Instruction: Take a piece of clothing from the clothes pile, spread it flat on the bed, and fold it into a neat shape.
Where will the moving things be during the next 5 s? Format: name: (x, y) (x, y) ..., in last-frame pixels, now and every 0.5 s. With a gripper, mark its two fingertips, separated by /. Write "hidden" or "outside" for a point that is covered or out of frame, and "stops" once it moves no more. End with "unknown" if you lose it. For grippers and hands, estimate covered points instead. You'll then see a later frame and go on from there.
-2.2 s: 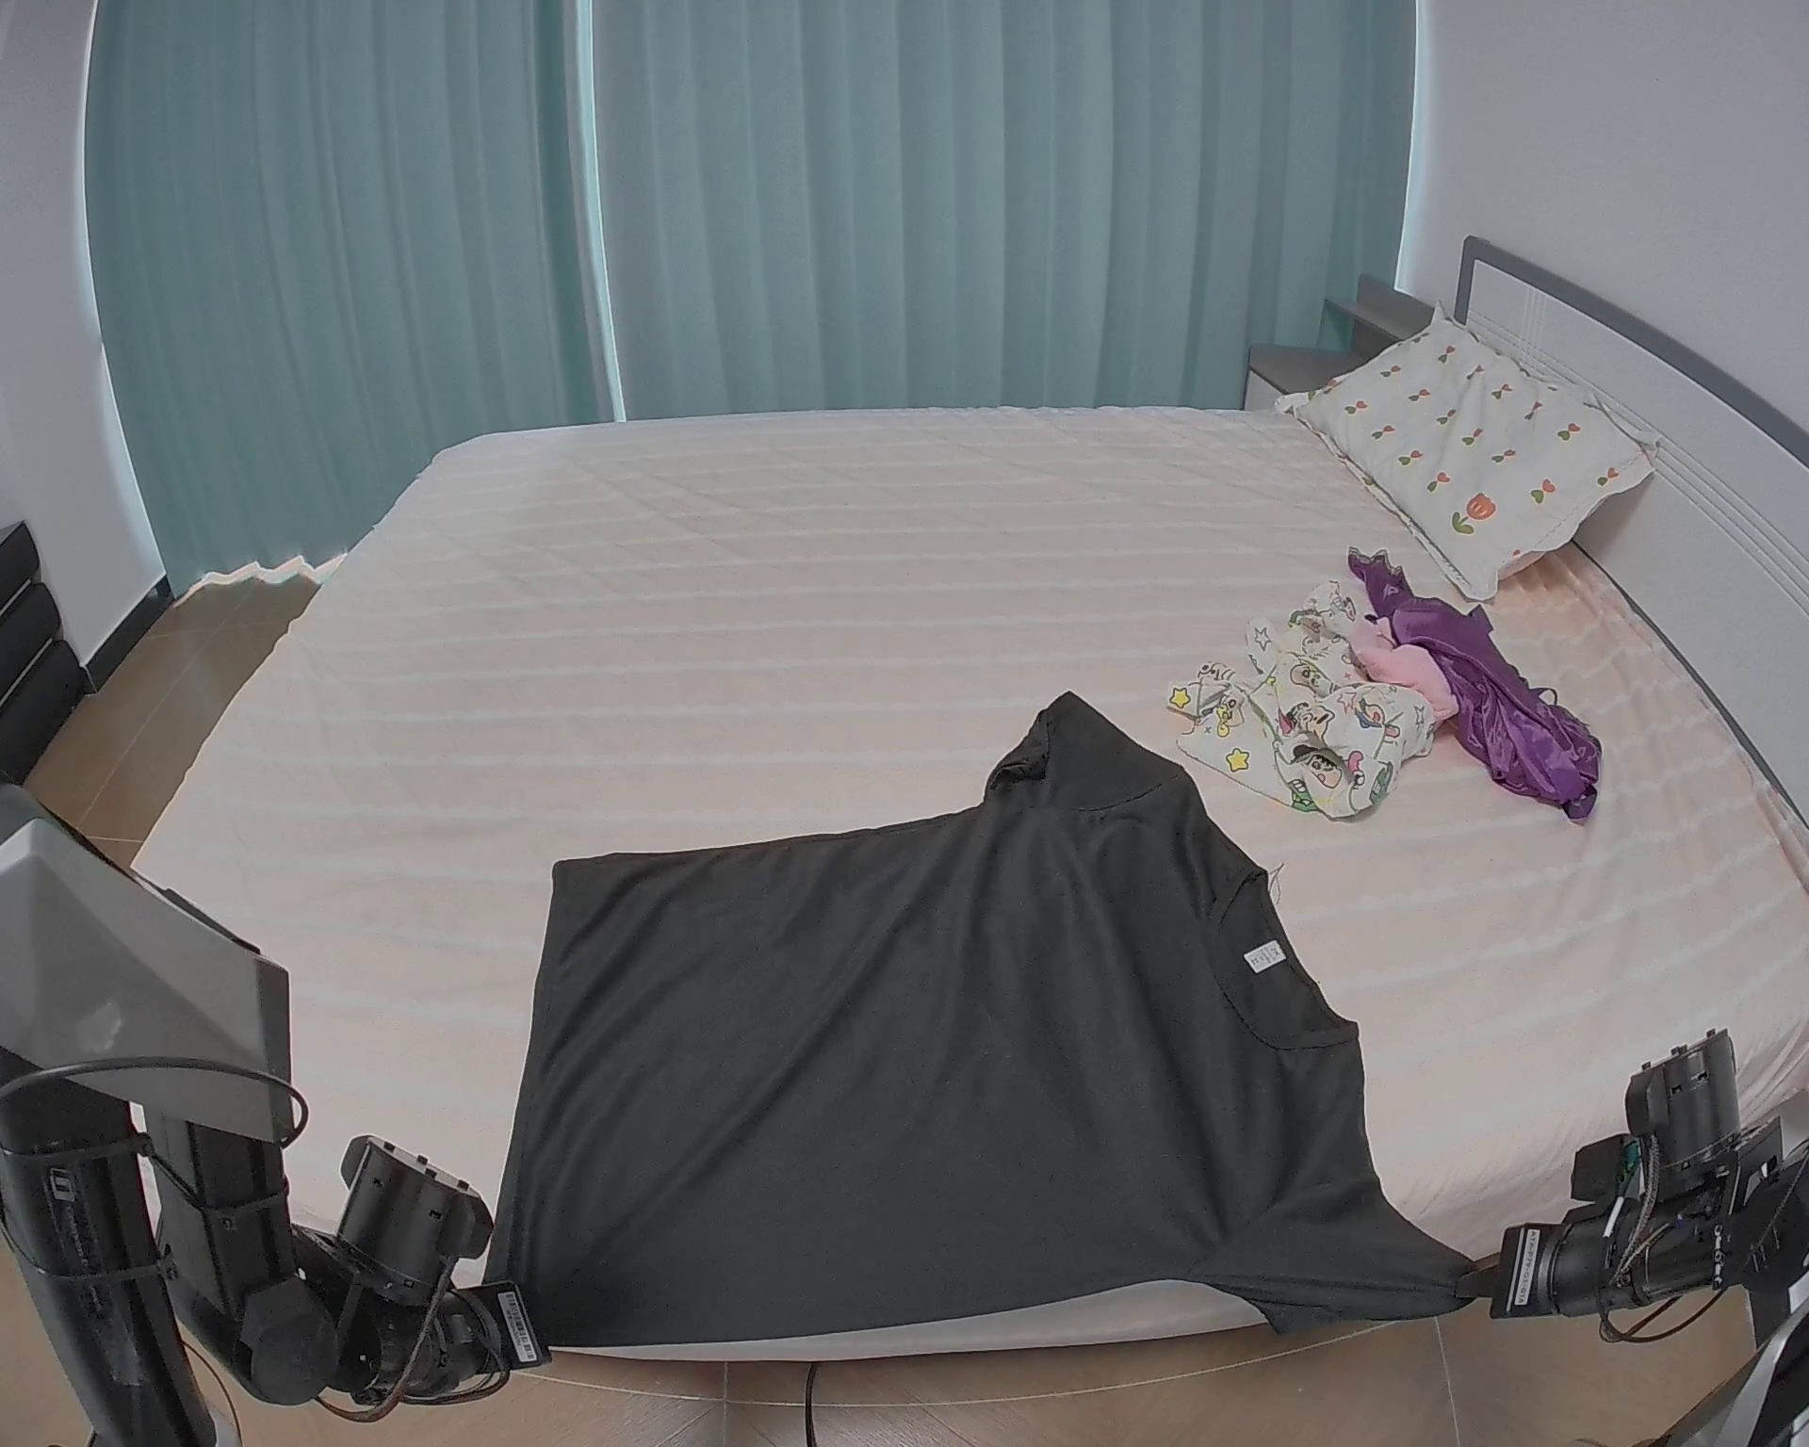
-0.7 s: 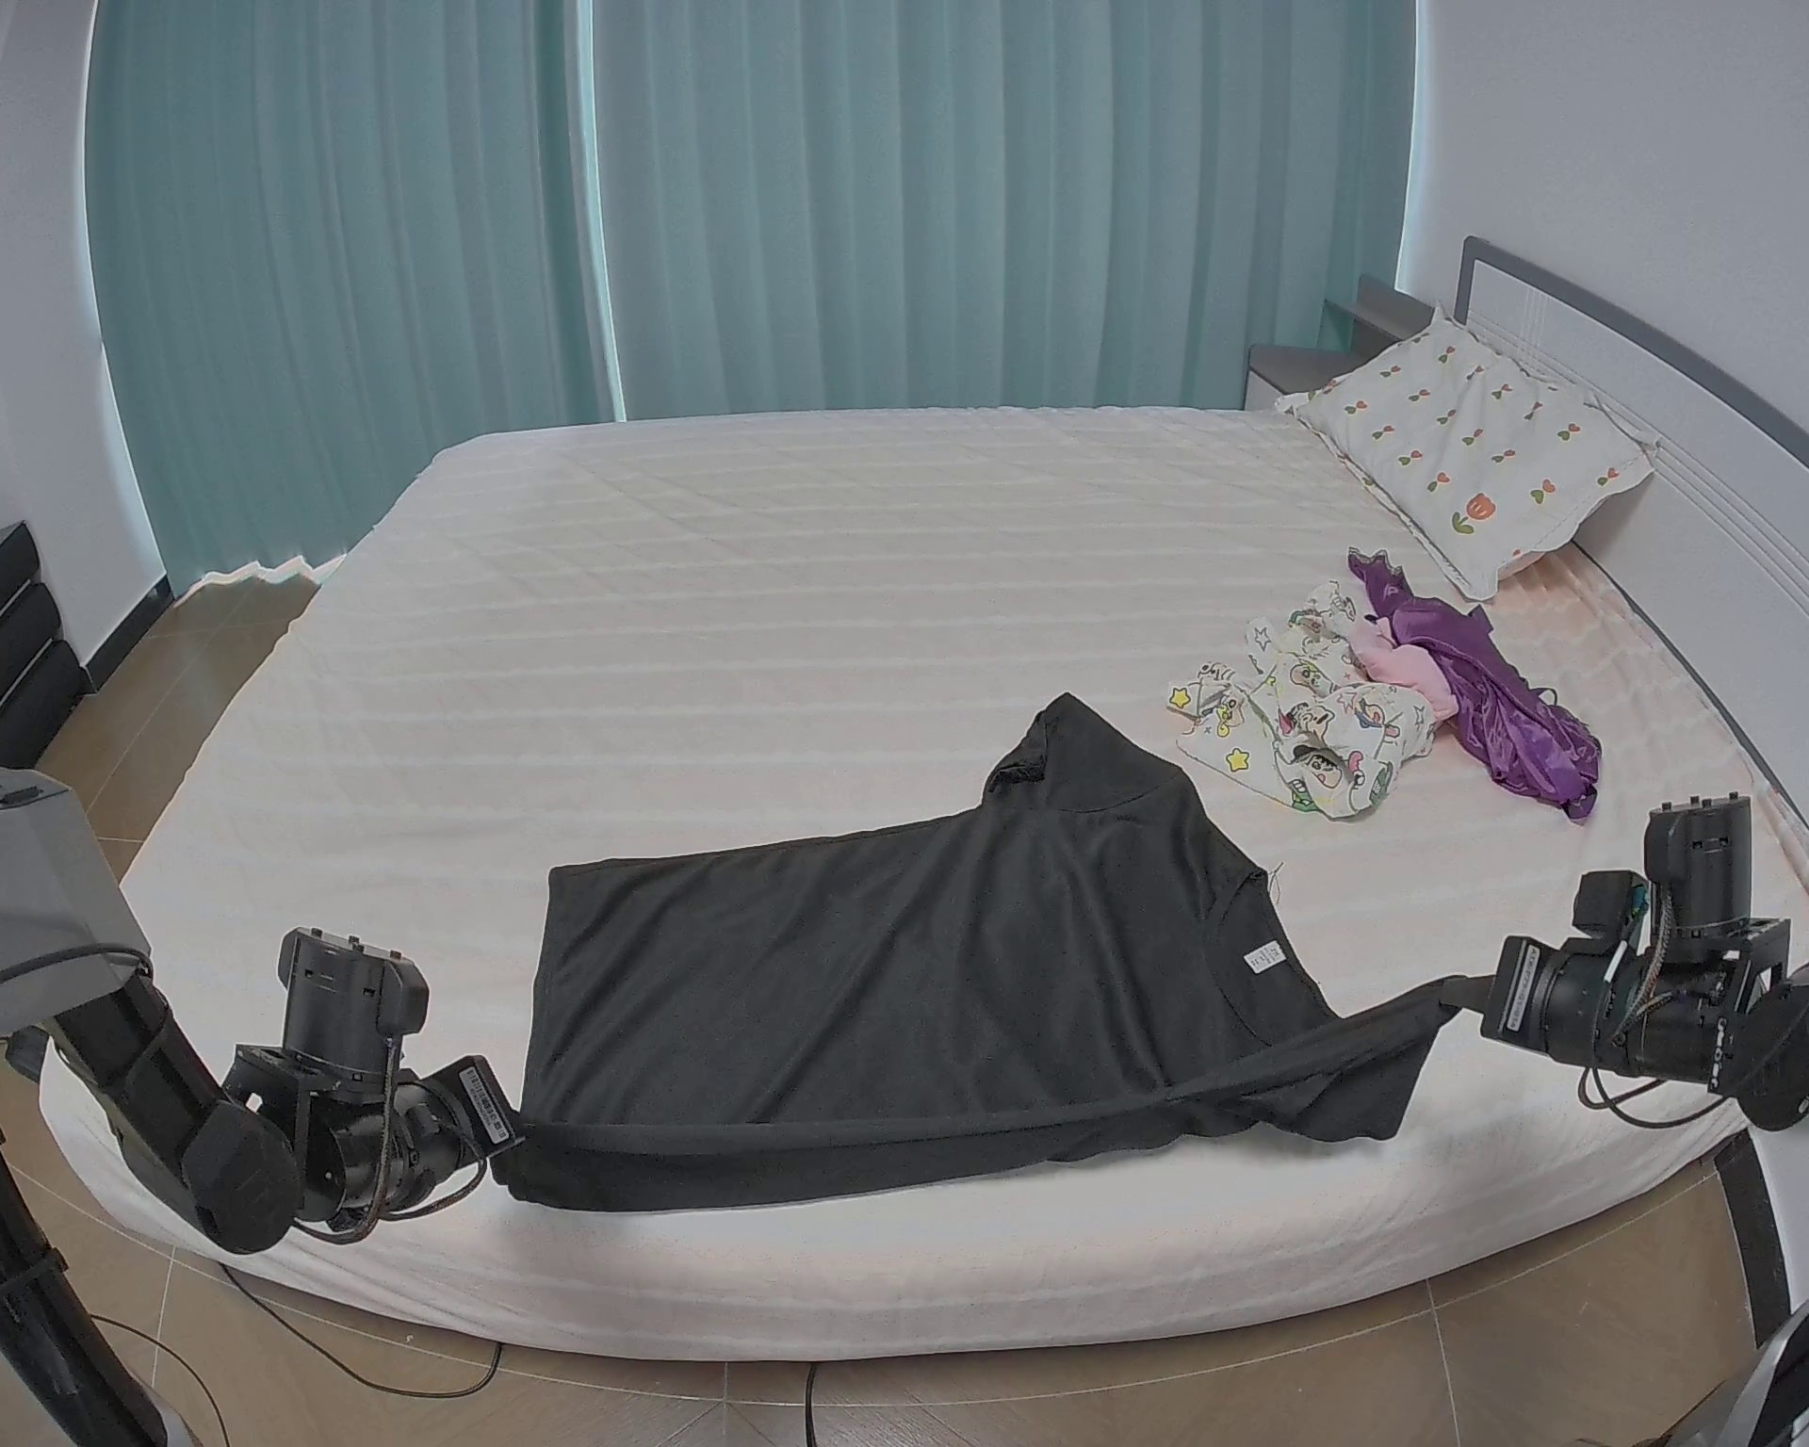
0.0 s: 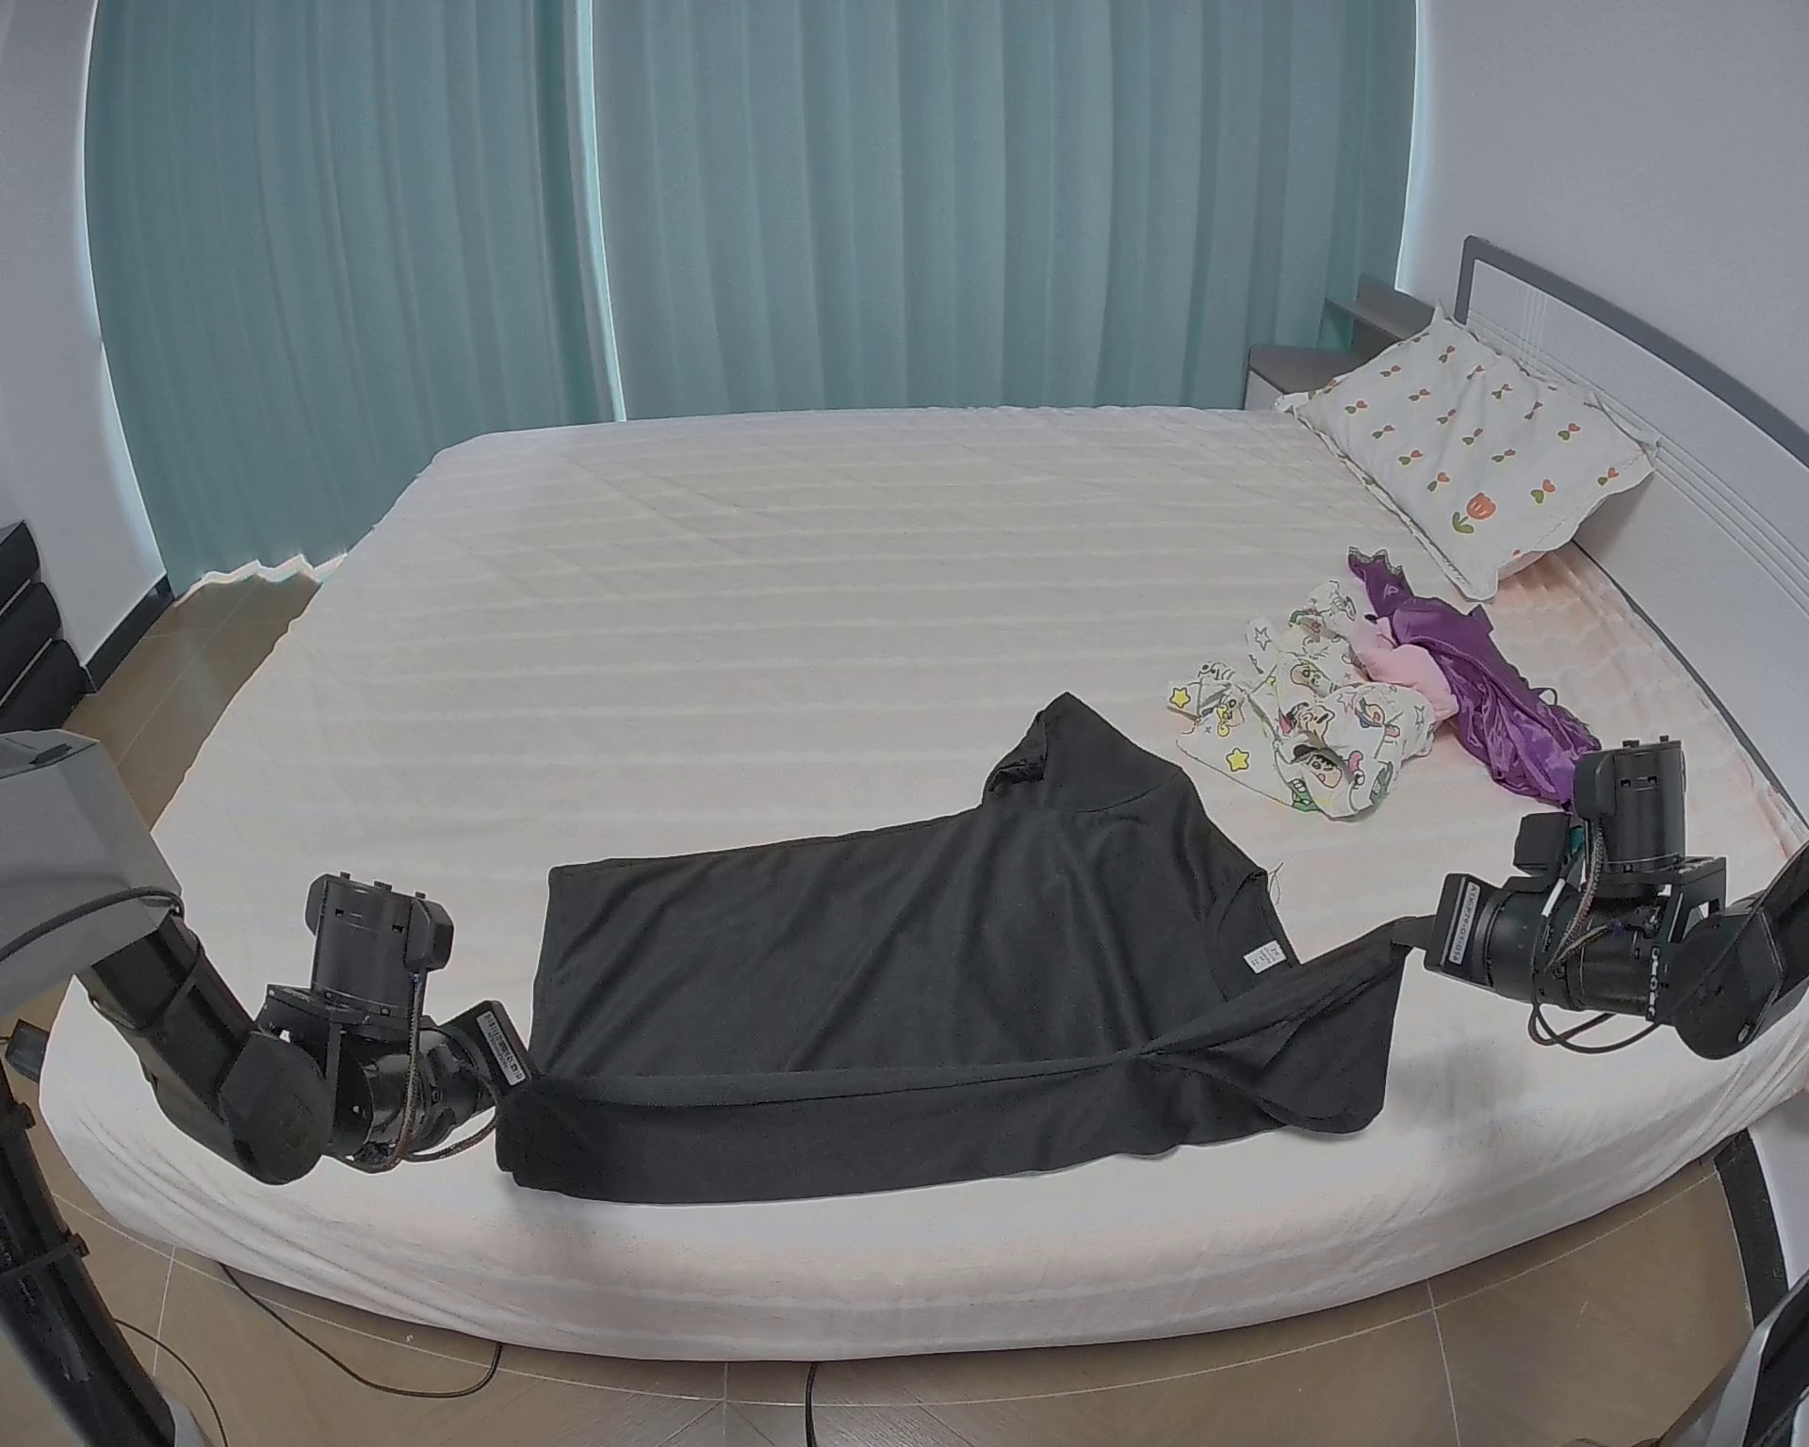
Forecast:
dark gray T-shirt: (944, 995) (944, 992) (944, 992) (944, 992) (944, 992) (944, 994) (944, 999) (944, 1003) (945, 1029) (947, 1071) (947, 1072)
robot's left gripper: (498, 1071)/(504, 1067) (522, 1056)/(528, 1053) (537, 1041)/(543, 1038) (549, 1041)/(554, 1037) (508, 1060)/(602, 1005) (467, 1062)/(558, 992) (453, 1106)/(539, 1022) (469, 1131)/(549, 1039) (488, 1158)/(564, 1063) (477, 1183)/(573, 1124) (481, 1234)/(587, 1200)
robot's right gripper: (1398, 929)/(1404, 931) (1372, 905)/(1377, 907) (1338, 905)/(1343, 907) (1320, 898)/(1325, 900) (1309, 913)/(1314, 915) (1333, 966)/(1338, 968) (1304, 1056)/(1389, 1080) (1314, 993)/(1393, 1058) (1329, 986)/(1393, 1060) (1326, 1018)/(1391, 1089) (1325, 1021)/(1391, 1090)

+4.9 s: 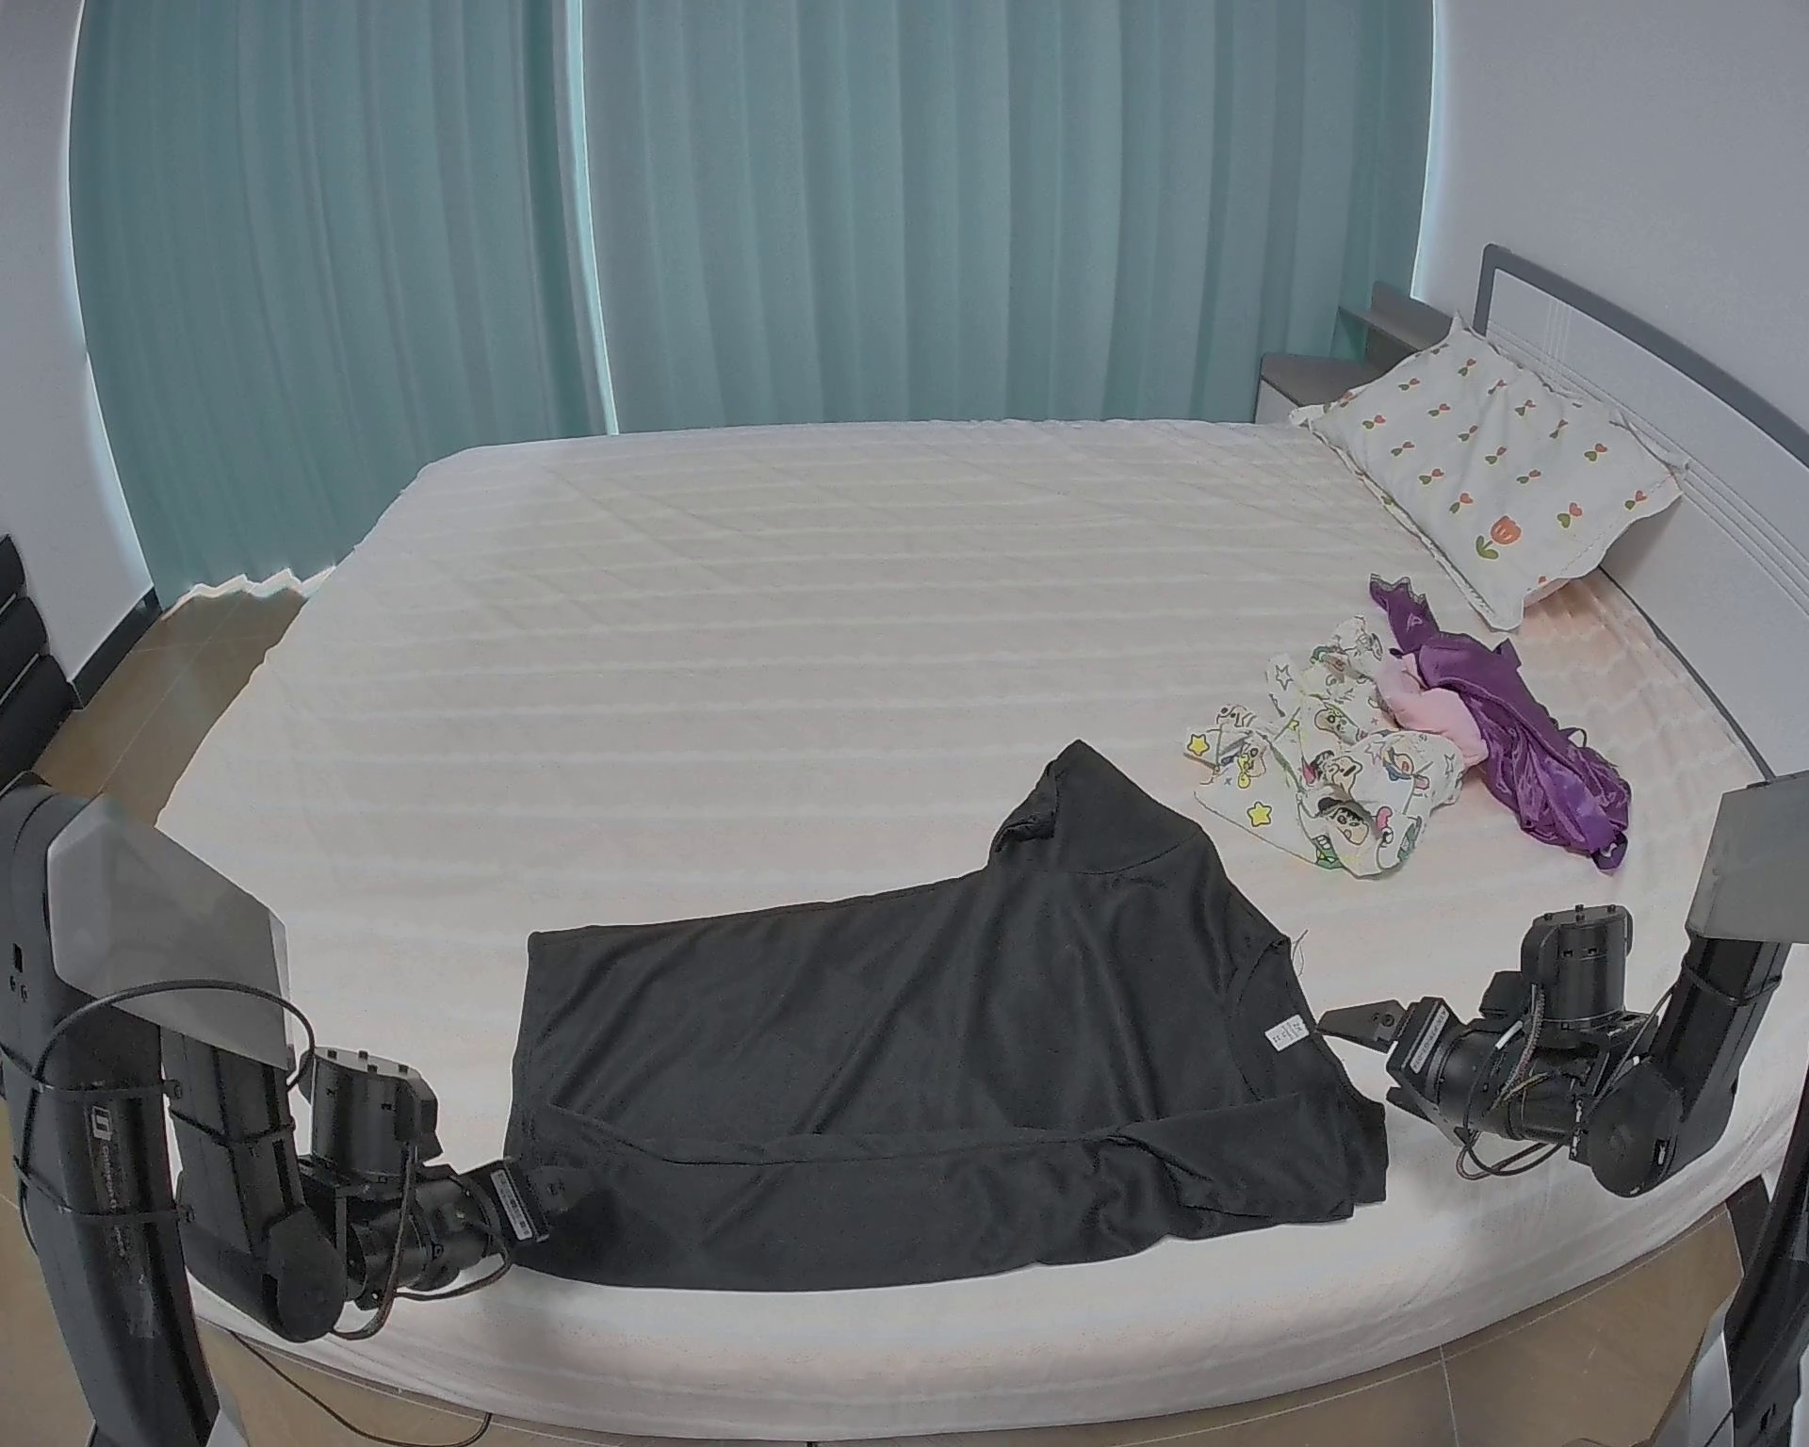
robot's left gripper: (480, 1217)/(584, 1180) (511, 1249)/(519, 1247) (487, 1276)/(529, 1270) (429, 1170)/(537, 1136) (472, 1116)/(563, 1078) (491, 1154)/(581, 1138) (513, 1172)/(605, 1169) (548, 1184)/(579, 1184) (549, 1176)/(555, 1175) (545, 1151)/(551, 1149) (545, 1149)/(550, 1147)
robot's right gripper: (1325, 1021)/(1391, 1090) (1326, 1015)/(1392, 1084) (1326, 1018)/(1392, 1087) (1326, 1018)/(1392, 1086) (1323, 1020)/(1389, 1089) (1304, 1032)/(1371, 1097) (1302, 1037)/(1369, 1101) (1308, 1032)/(1374, 1097) (1311, 1042)/(1377, 1102) (1284, 1046)/(1348, 1092) (1264, 1069)/(1330, 1113)

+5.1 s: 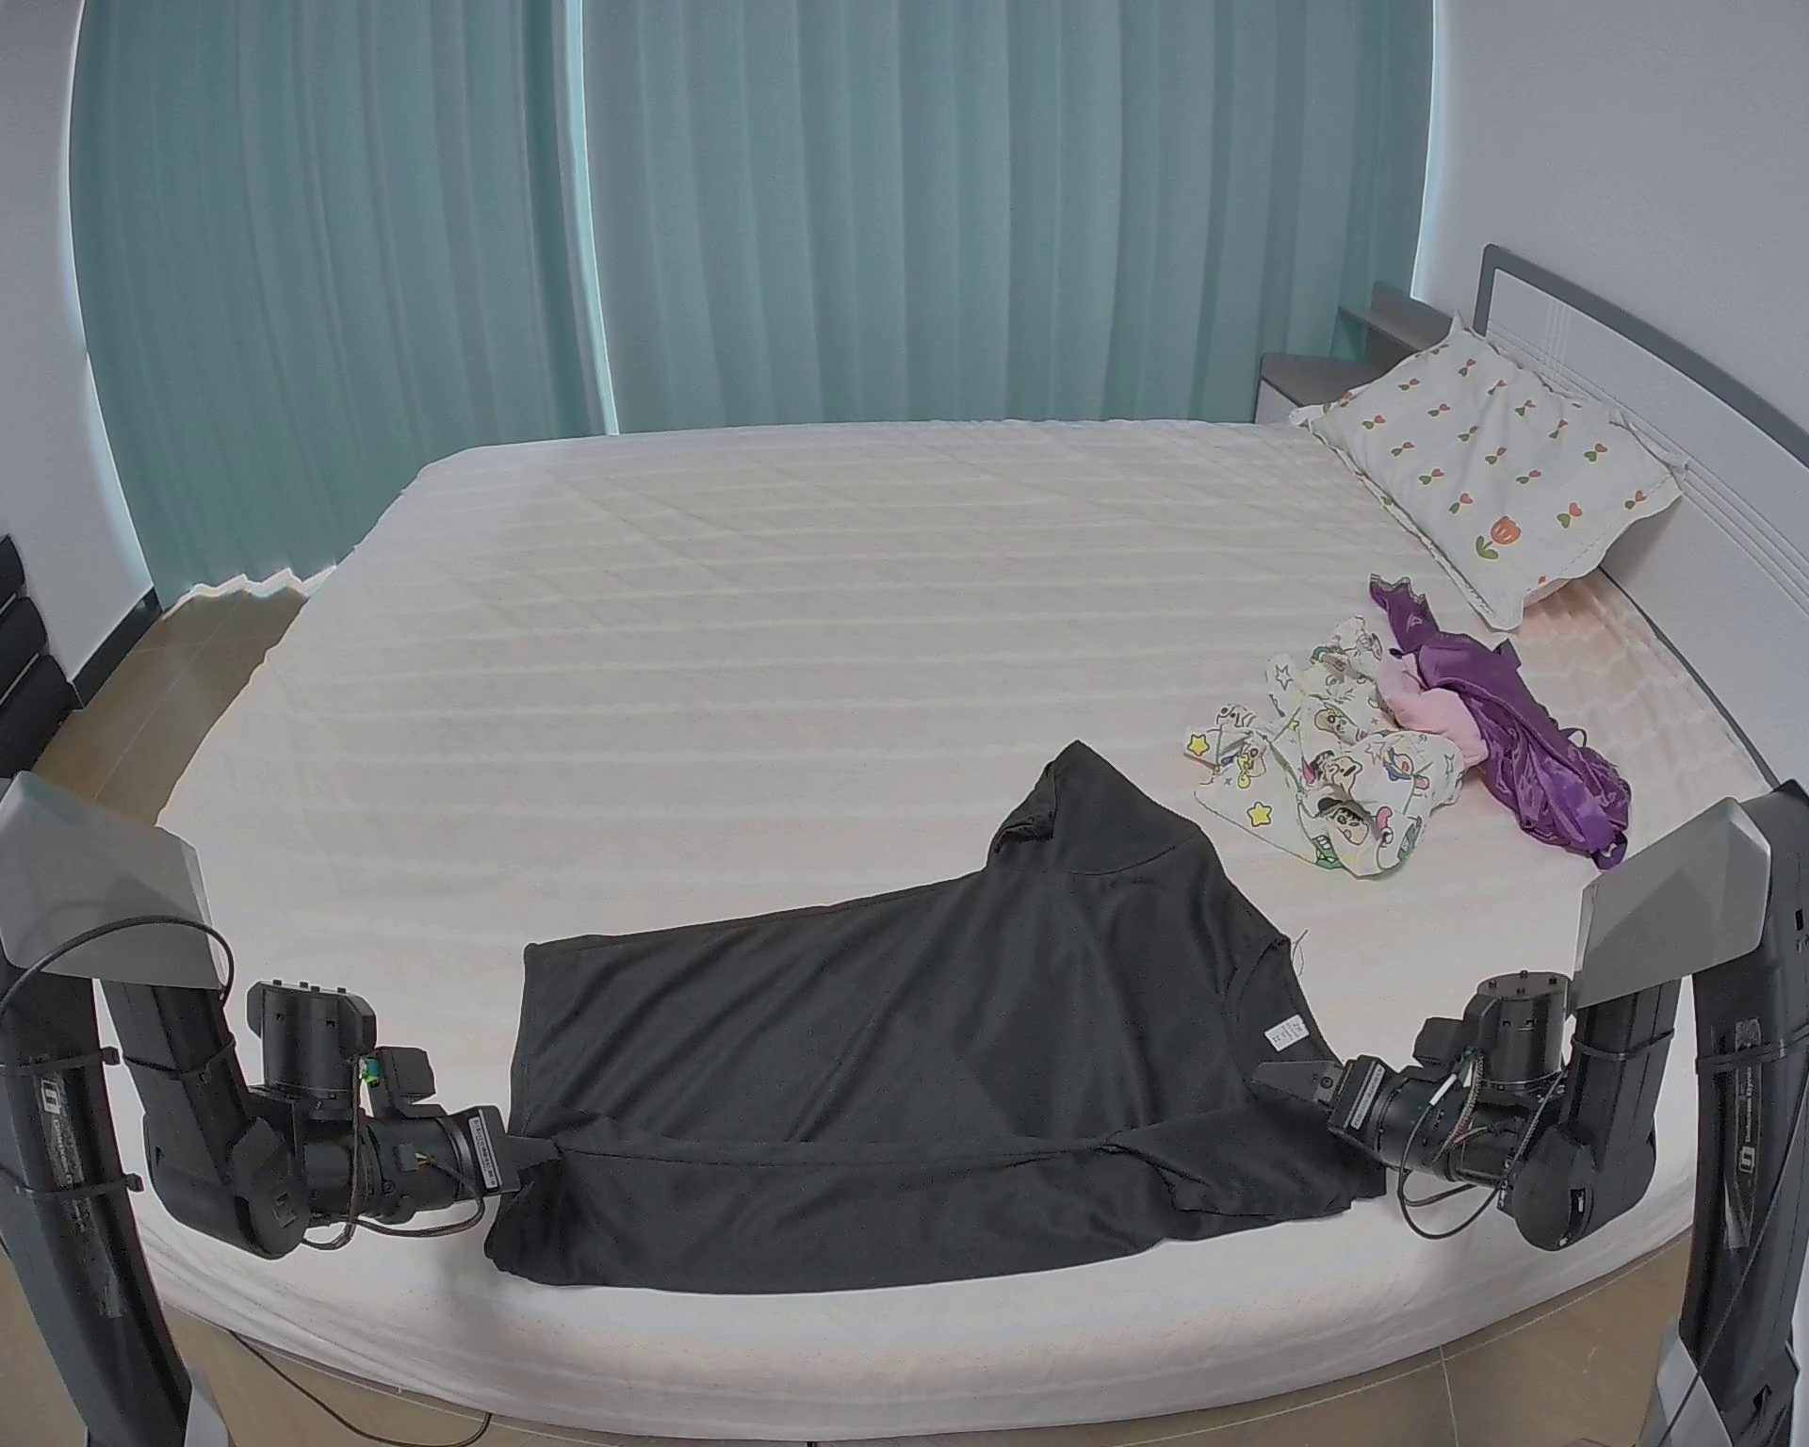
dark gray T-shirt: (944, 1077) (944, 1077) (942, 1072) (939, 1064) (936, 1060) (936, 1060) (936, 1060) (936, 1060) (936, 1061) (936, 1084) (934, 1116)
robot's left gripper: (545, 1150)/(550, 1148) (545, 1151)/(550, 1149) (526, 1143)/(532, 1142) (509, 1138)/(515, 1136) (501, 1151)/(507, 1149) (515, 1151)/(521, 1149) (517, 1153)/(523, 1151) (475, 1165)/(575, 1138) (457, 1083)/(541, 1026) (450, 1049)/(524, 975) (456, 1047)/(526, 971)
robot's right gripper: (1262, 1069)/(1328, 1113) (1258, 1079)/(1323, 1109) (1310, 1065)/(1313, 1067) (1323, 1031)/(1326, 1034) (1312, 1004)/(1315, 1007) (1305, 1012)/(1308, 1015) (1314, 1012)/(1317, 1014) (1285, 1004)/(1340, 1046) (1329, 969)/(1385, 1025) stops

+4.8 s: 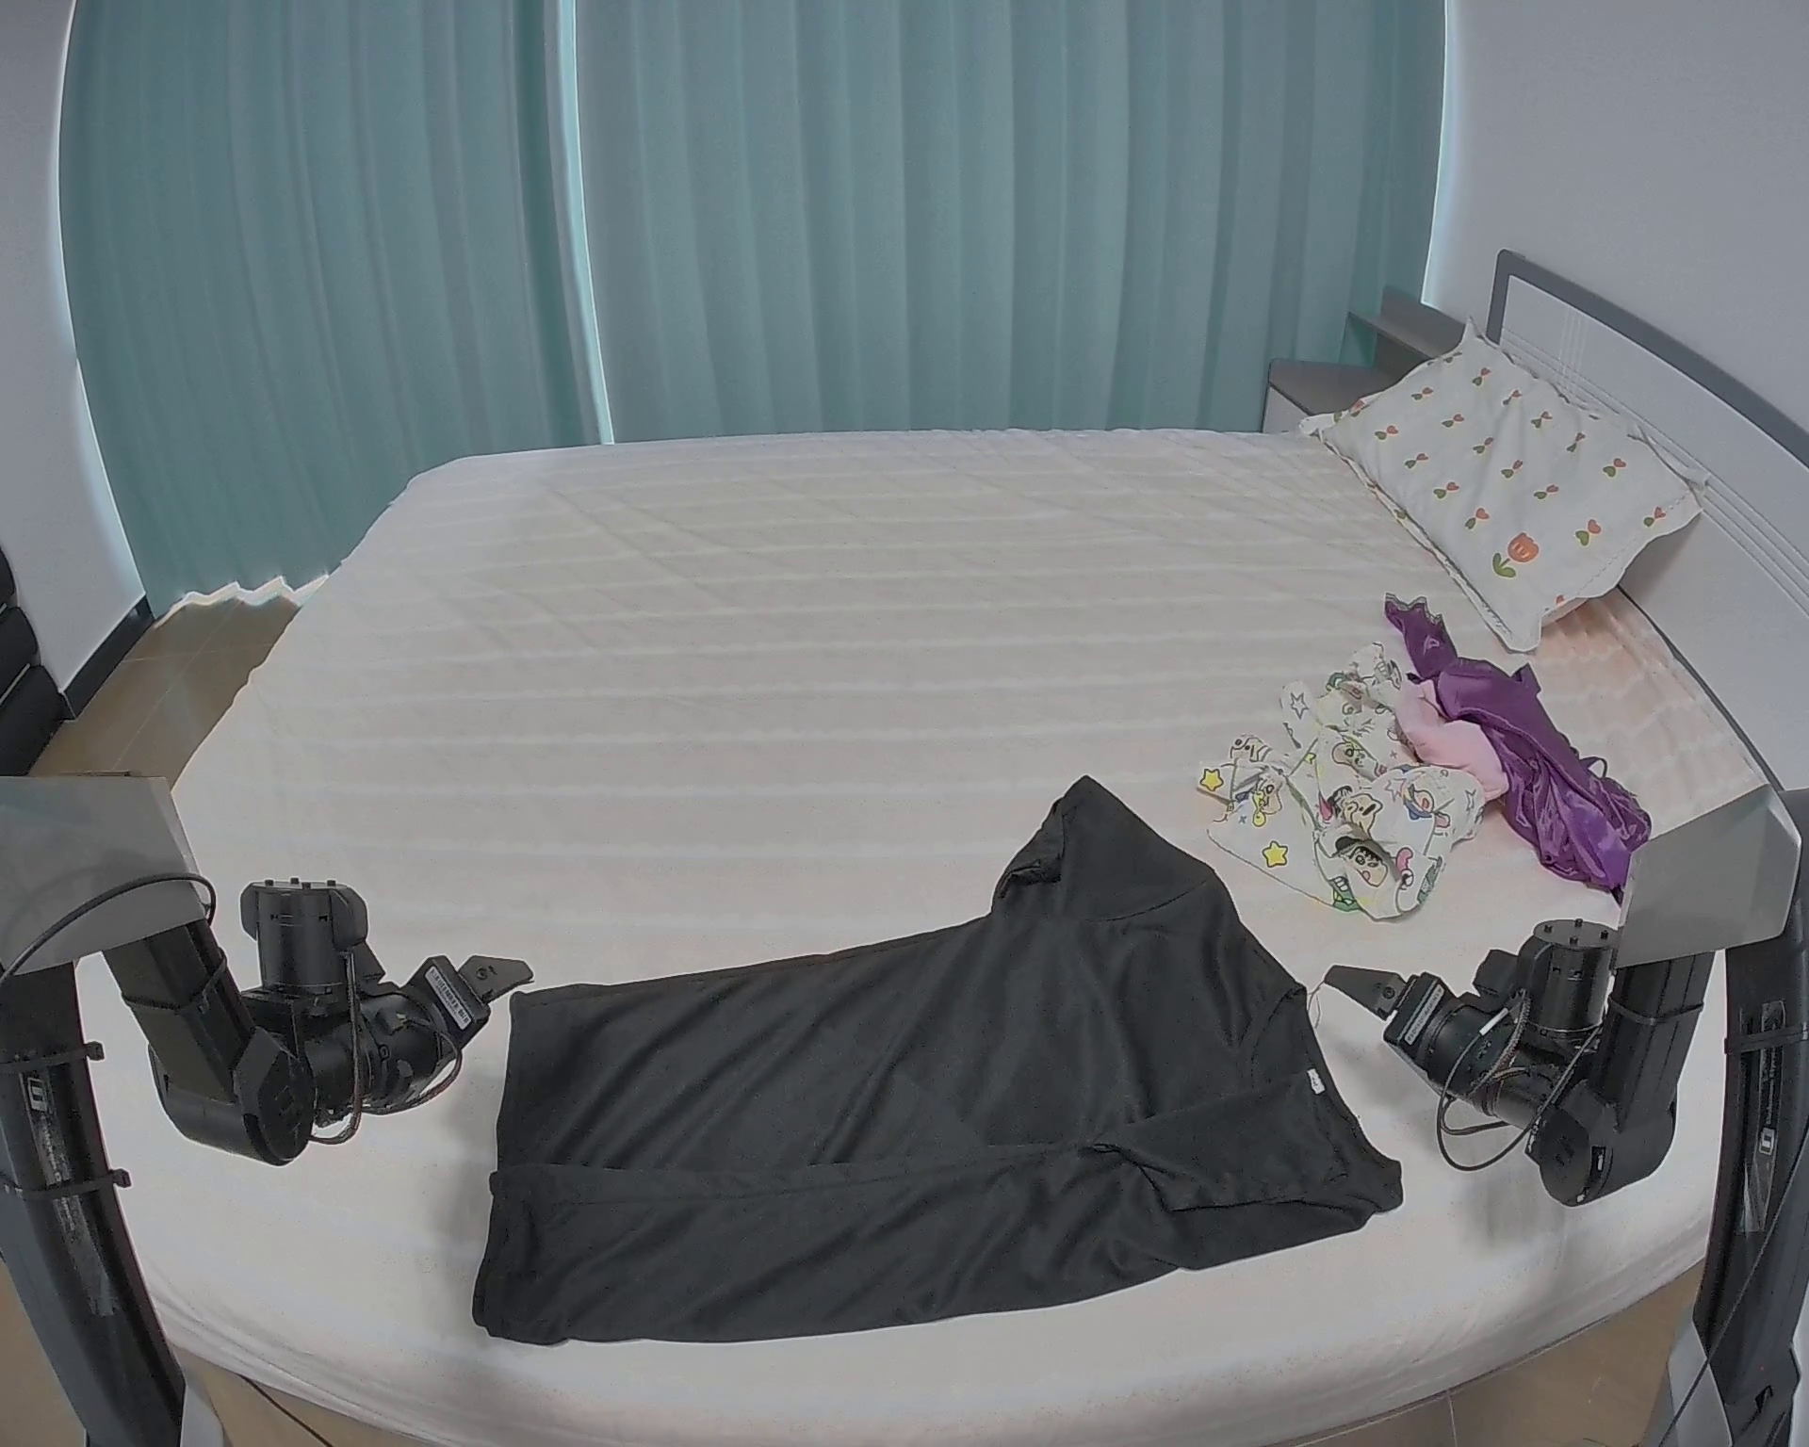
dark gray T-shirt: (936, 1116) (933, 1116) (925, 1137) (918, 1158) stops
robot's left gripper: (453, 1048)/(524, 973) (457, 1050)/(527, 973) (458, 1039)/(525, 959) (454, 1028)/(521, 948) (456, 1049)/(533, 984) (467, 1068)/(550, 1012) (477, 1065)/(559, 1018) (491, 1028)/(496, 1024) stops
robot's right gripper: (1334, 972)/(1390, 1028) (1331, 975)/(1388, 1031) (1328, 977)/(1384, 1033) (1326, 978)/(1383, 1034) (1321, 979)/(1378, 1034) (1318, 980)/(1376, 1034) (1313, 980)/(1371, 1034) (1284, 985)/(1347, 1033) (1201, 915)/(1274, 960) (1138, 881)/(1224, 915) (1168, 912)/(1178, 917)

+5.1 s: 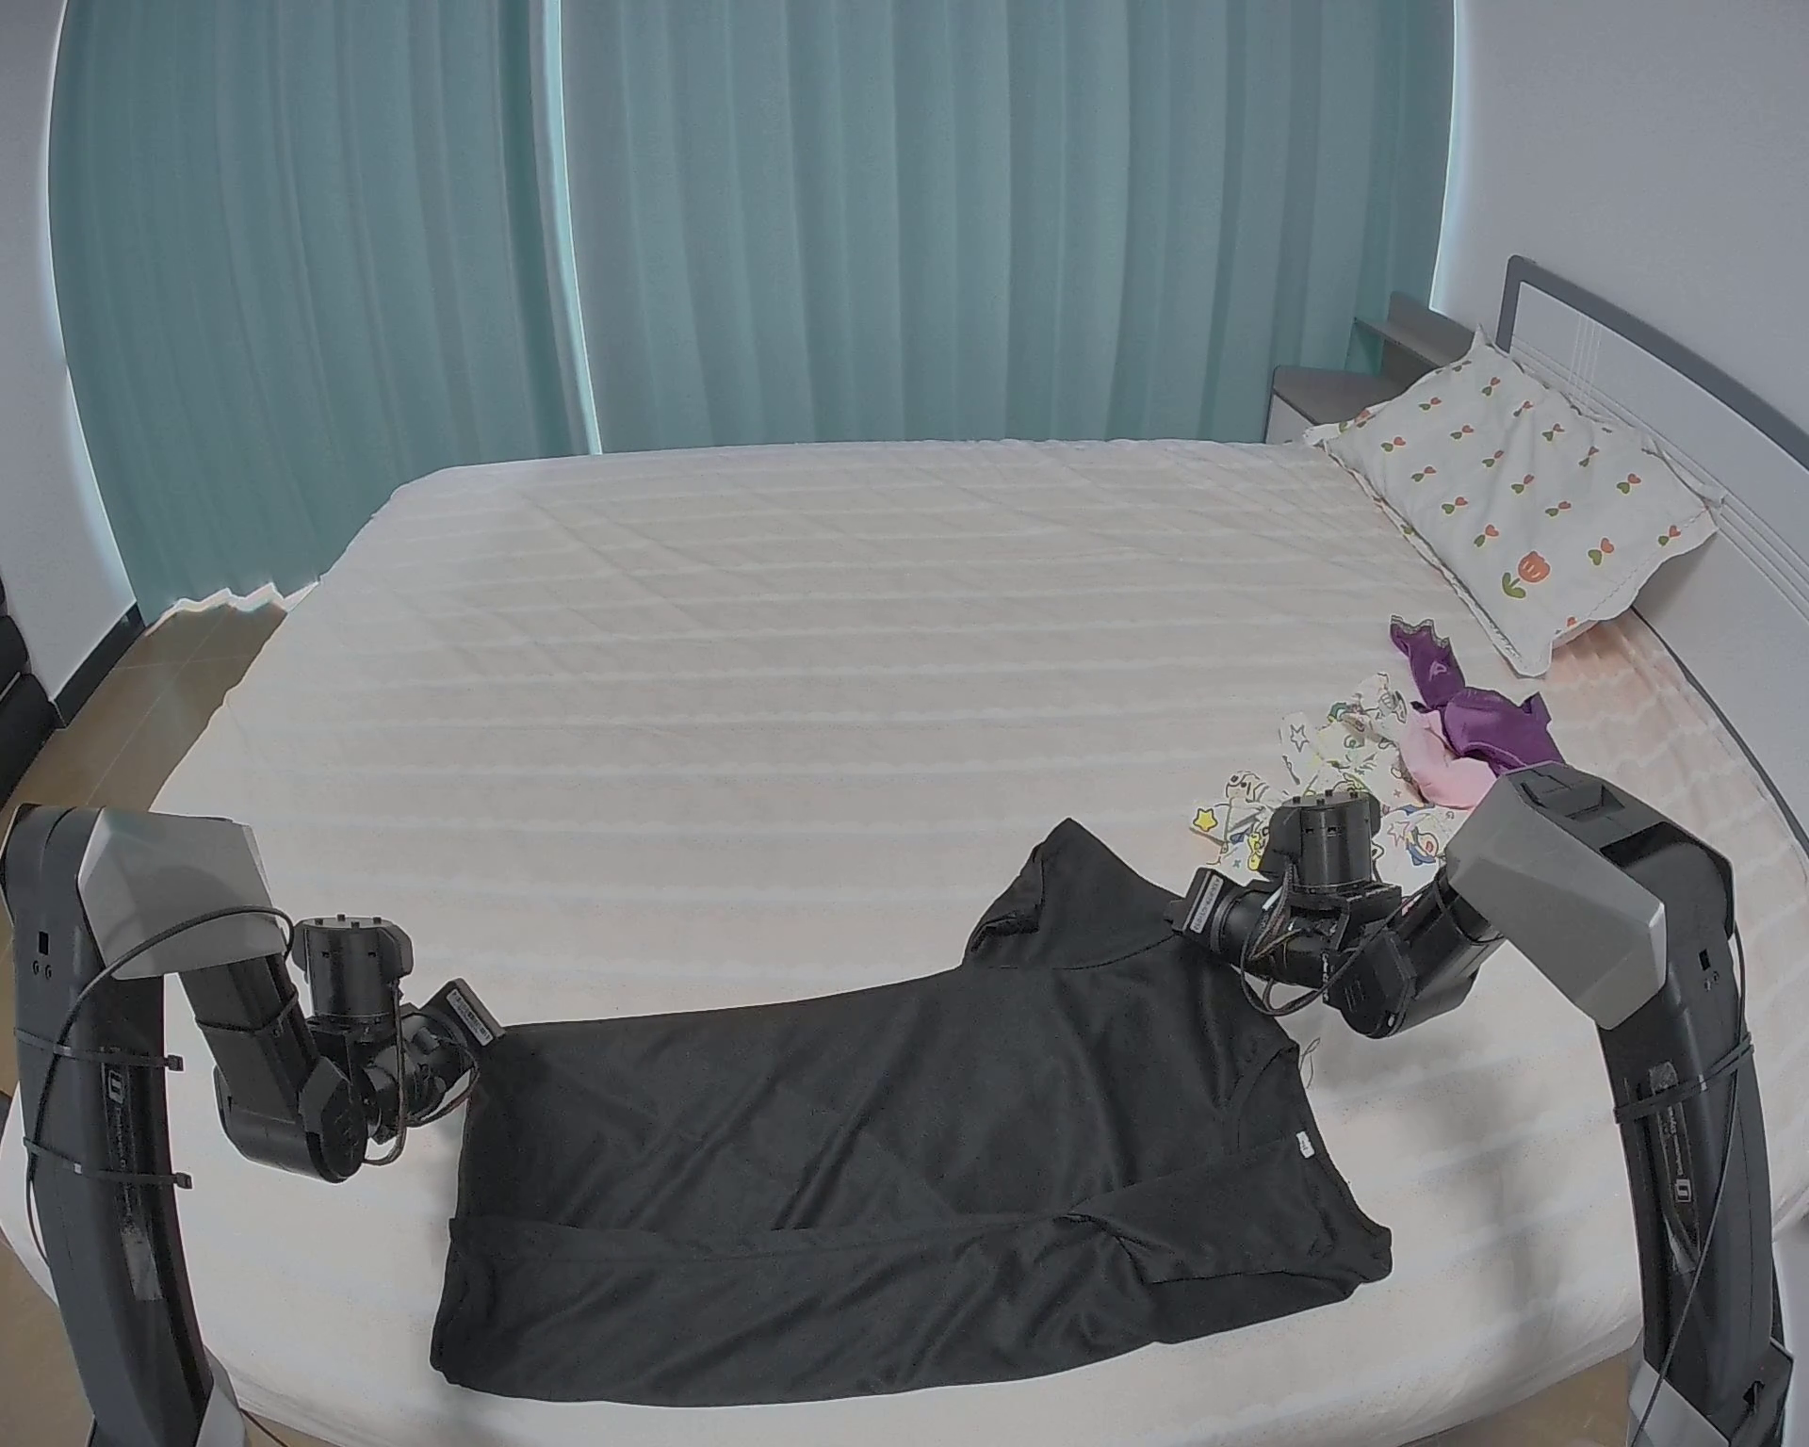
dark gray T-shirt: (910, 1167) (899, 1156) (899, 1157) (898, 1157) (896, 1155) (906, 1180) (916, 1206) stops
robot's left gripper: (475, 1028)/(480, 1023) (447, 1005)/(452, 1000) (450, 1005)/(454, 1000) (444, 997)/(449, 992) (440, 973)/(445, 968) (433, 1021)/(438, 1017) (446, 1128)/(452, 1125) (410, 1184)/(502, 1150) (397, 1174)/(459, 1098) (418, 1181)/(468, 1089) (426, 1179)/(481, 1092)
robot's right gripper: (1174, 909)/(1179, 912) (1204, 883)/(1209, 886) (1217, 892)/(1222, 896) (1227, 883)/(1232, 886) (1228, 878)/(1233, 882) (1252, 944)/(1257, 947) (1271, 1052)/(1277, 1053) (1243, 1080)/(1318, 1096) (1249, 1009)/(1327, 1047) (1187, 1020)/(1260, 1053) (1202, 1059)/(1242, 1073)

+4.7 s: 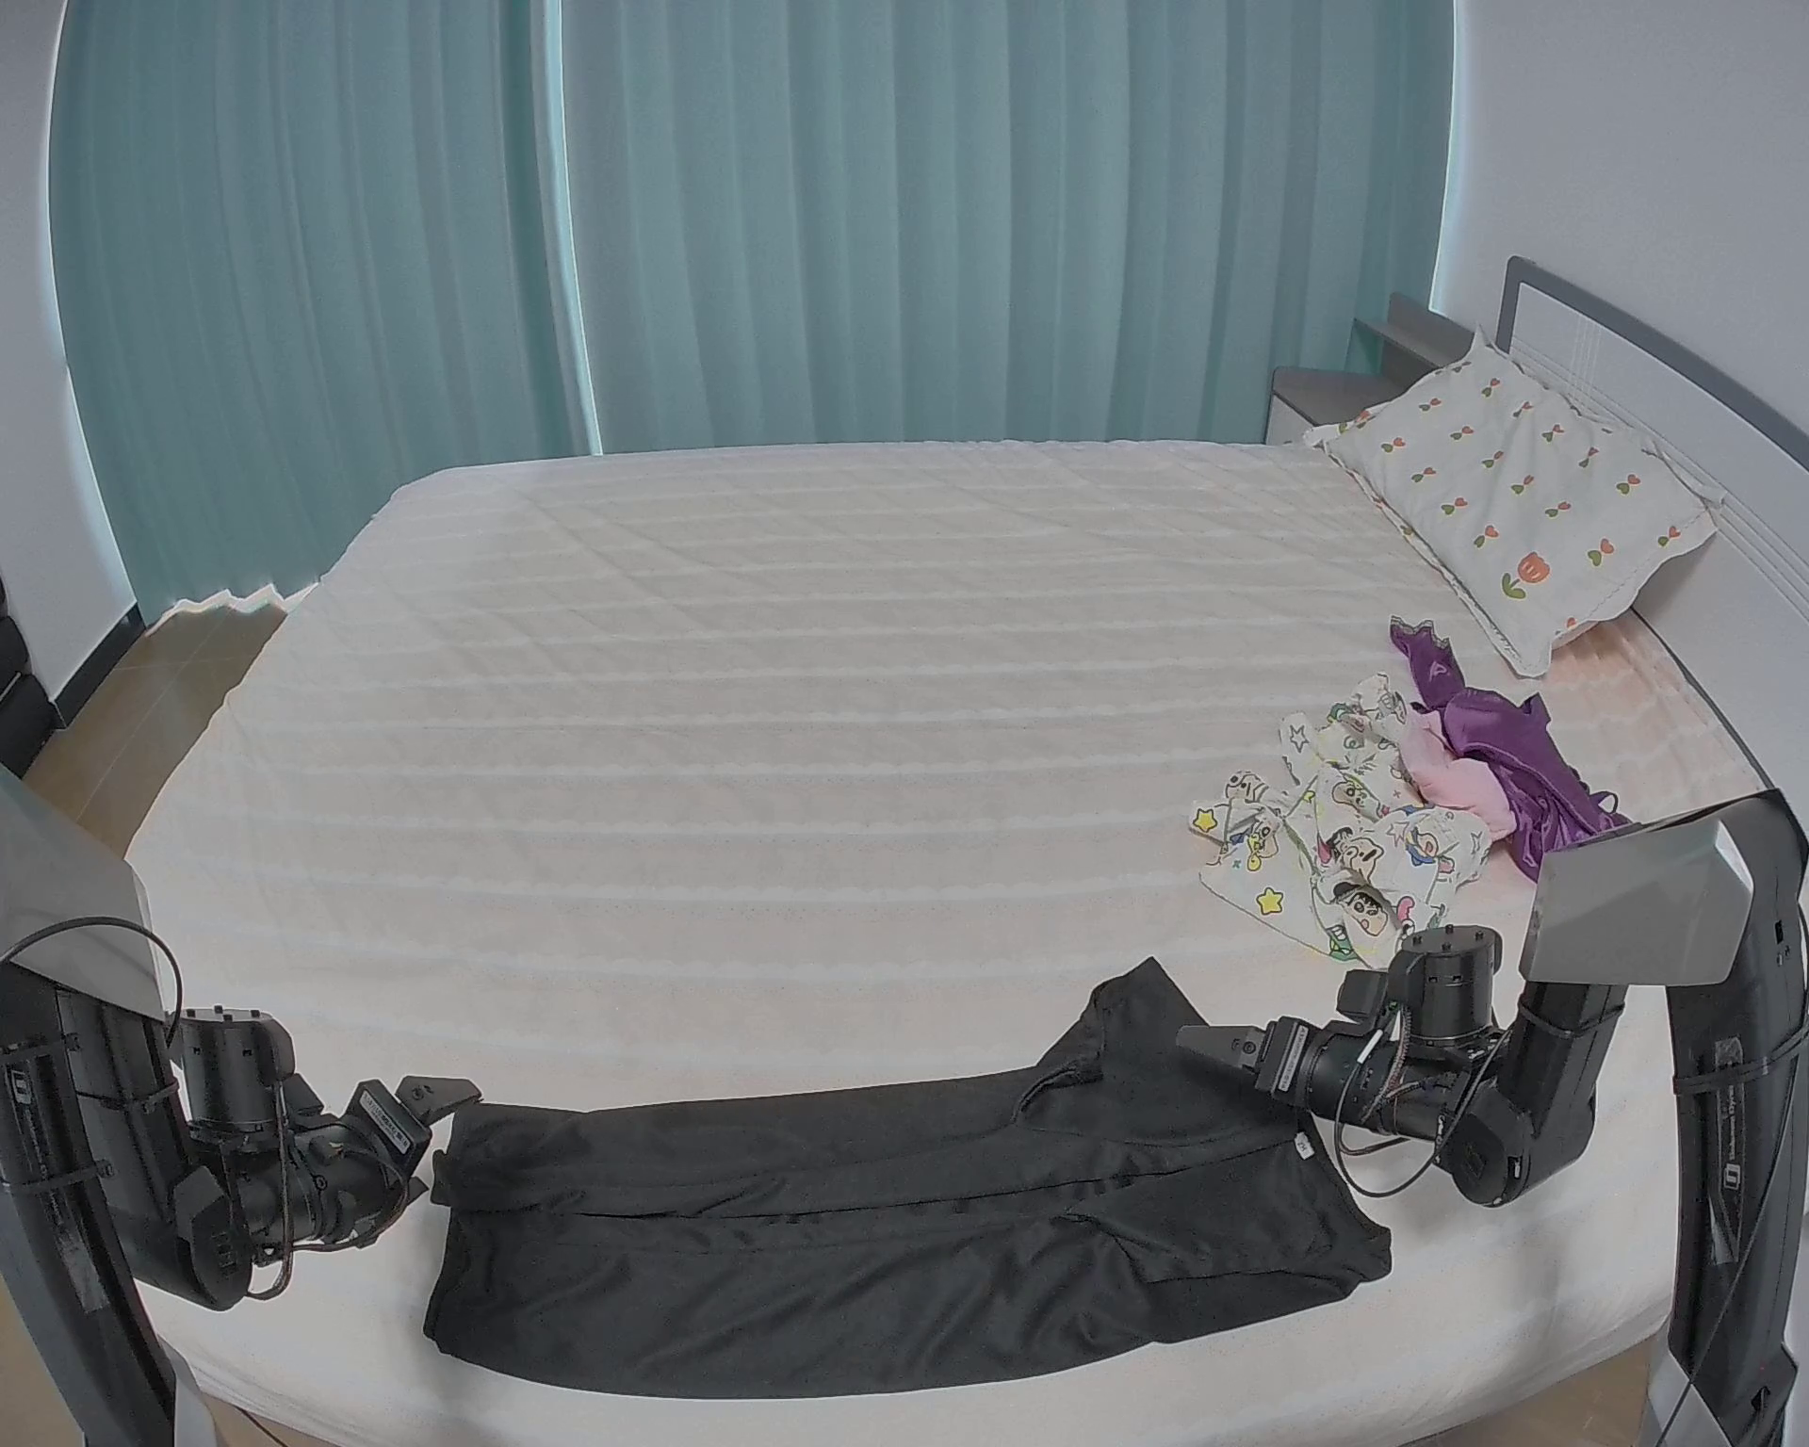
dark gray T-shirt: (919, 1212) (919, 1212) (916, 1216) (914, 1220) (913, 1221) (913, 1221) (913, 1221) (913, 1219) (913, 1218) (913, 1210) (913, 1170)
robot's right gripper: (1185, 1031)/(1259, 1061) (1233, 1081)/(1237, 1083) (1275, 1105)/(1279, 1106) (1287, 1137)/(1291, 1138) (1252, 1086)/(1332, 1093) (1109, 1056)/(1196, 1087) (1062, 1082)/(1154, 1112) (1022, 1007)/(1112, 1045) (1020, 964)/(1104, 1006) (1180, 1013)/(1264, 1056) (1261, 1063)/(1332, 1118)

